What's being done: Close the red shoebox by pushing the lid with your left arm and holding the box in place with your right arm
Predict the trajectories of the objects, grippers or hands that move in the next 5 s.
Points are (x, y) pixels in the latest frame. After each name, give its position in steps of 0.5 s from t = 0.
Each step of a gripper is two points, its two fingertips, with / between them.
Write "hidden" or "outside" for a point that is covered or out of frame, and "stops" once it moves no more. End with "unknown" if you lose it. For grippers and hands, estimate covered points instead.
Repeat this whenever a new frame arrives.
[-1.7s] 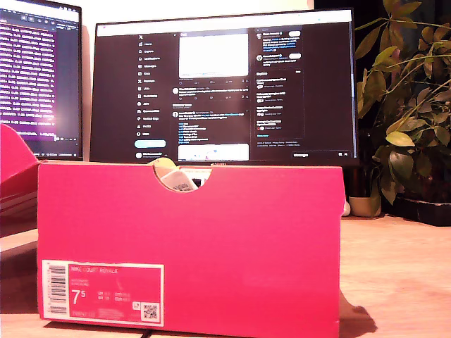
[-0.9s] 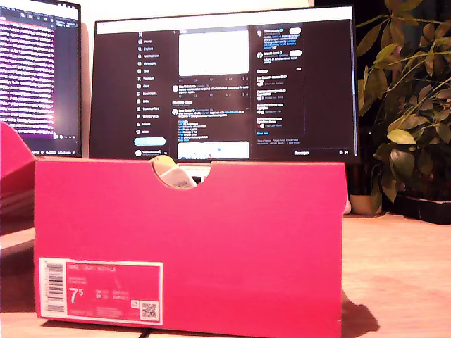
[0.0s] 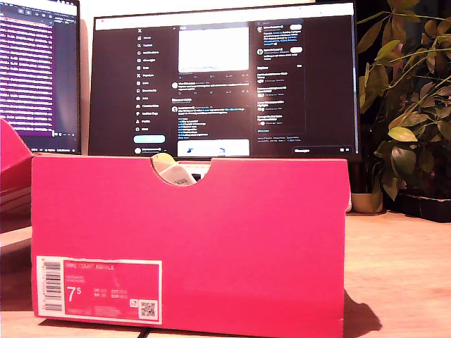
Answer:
red shoebox with hinged lid: (183, 239) (183, 239) (183, 239) (183, 239) (182, 236) (181, 235) (177, 230) (171, 219) (173, 219) (183, 230) (190, 239)
right gripper: outside outside outside (329, 216)/(326, 211) (322, 227)/(320, 222) (318, 233)/(315, 228) (316, 230)/(313, 225) (315, 227)/(312, 223) (331, 219)/(328, 214) (359, 205)/(356, 200) (375, 190)/(373, 185)

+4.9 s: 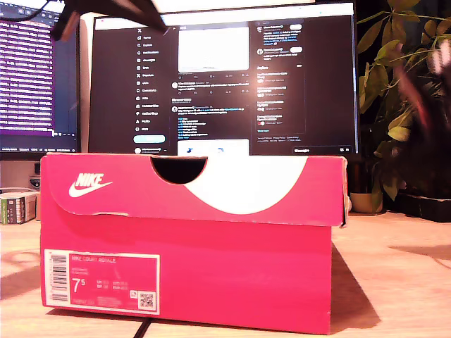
left gripper: (165, 35)/(168, 30) (149, 41)/(152, 36) (134, 47)/(136, 42) (67, 28)/(71, 24) (20, 40)/(23, 36) outside outside outside outside outside outside
right gripper: (381, 194)/(379, 189) (349, 176)/(347, 172) (317, 159)/(314, 155) (361, 104)/(359, 100) (421, 52)/(419, 49) outside outside outside outside outside outside

